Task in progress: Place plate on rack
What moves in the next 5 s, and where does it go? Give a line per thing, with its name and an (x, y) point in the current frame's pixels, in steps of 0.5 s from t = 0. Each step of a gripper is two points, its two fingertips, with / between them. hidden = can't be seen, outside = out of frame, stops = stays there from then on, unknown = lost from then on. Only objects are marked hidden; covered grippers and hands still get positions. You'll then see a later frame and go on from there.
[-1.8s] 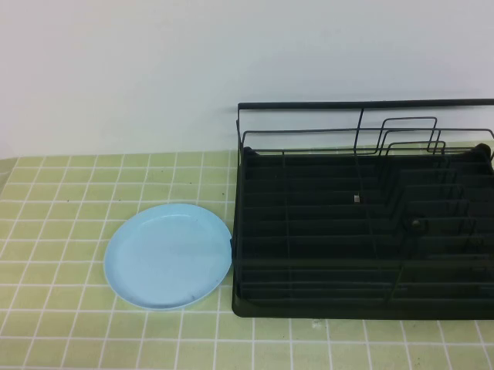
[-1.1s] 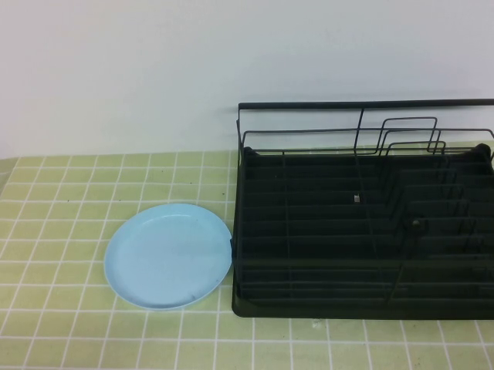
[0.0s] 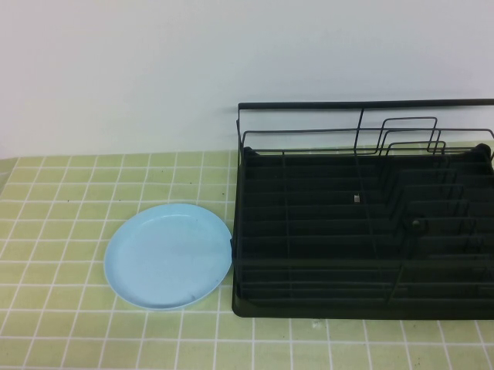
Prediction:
robot's left gripper: outside outside outside outside outside outside outside/(3, 204) (70, 201)/(102, 199) (102, 223)/(129, 221) (116, 244)/(138, 242) (120, 254)/(138, 252)

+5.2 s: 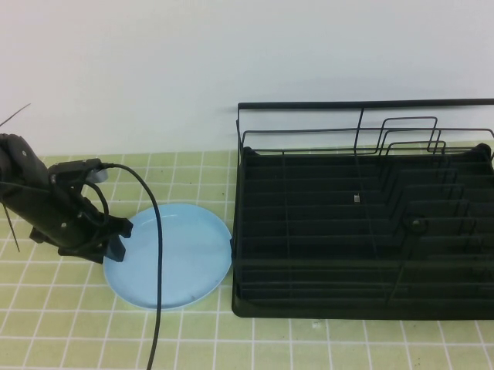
light blue plate: (168, 256) (162, 257) (159, 255) (156, 253) (154, 251) (157, 251) (157, 251) (161, 254) (162, 223) (213, 112) (349, 52)
robot's left gripper: (122, 254)/(135, 252) (120, 240)/(120, 240) (82, 133)/(82, 133) (87, 203)/(119, 206) (109, 241)/(127, 241) (110, 240)/(125, 240) (113, 255)/(124, 255) (121, 247)/(121, 247) (120, 199)/(120, 199) (119, 99)/(119, 99) (282, 12)/(282, 12)

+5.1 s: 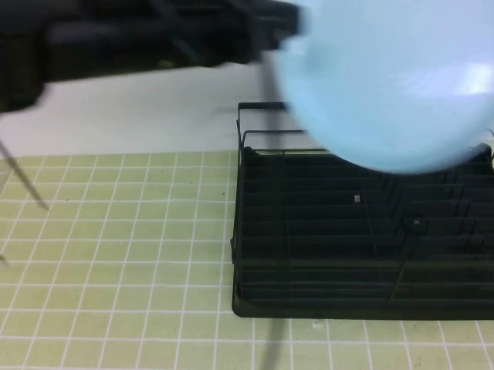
light blue plate: (401, 55) (492, 100) (492, 112) (492, 98) (492, 84) (480, 90) (463, 102) (446, 113) (438, 130) (433, 146) (428, 154)
robot's left gripper: (335, 12)/(336, 12) (491, 25)/(491, 25) outside outside outside outside (26, 20)/(27, 20) (32, 26)/(32, 26) (32, 26)/(32, 26) (39, 33)/(39, 33) (41, 34)/(41, 34)
robot's right gripper: outside outside outside outside outside outside (468, 62)/(468, 62) (457, 77)/(457, 77) (446, 102)/(446, 102) (437, 114)/(438, 90) (438, 106)/(440, 74)

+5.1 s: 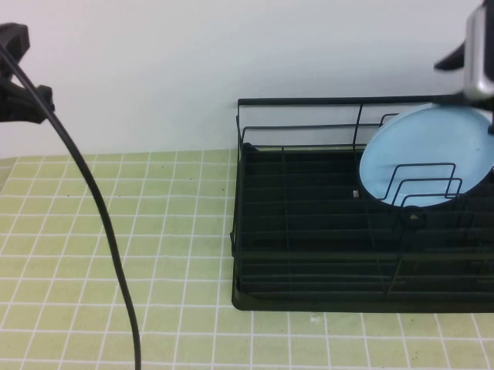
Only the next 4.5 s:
robot's left gripper: (33, 28)/(33, 28) outside outside outside outside outside outside outside stops
robot's right gripper: (438, 85)/(442, 51) outside outside outside outside outside outside outside outside outside

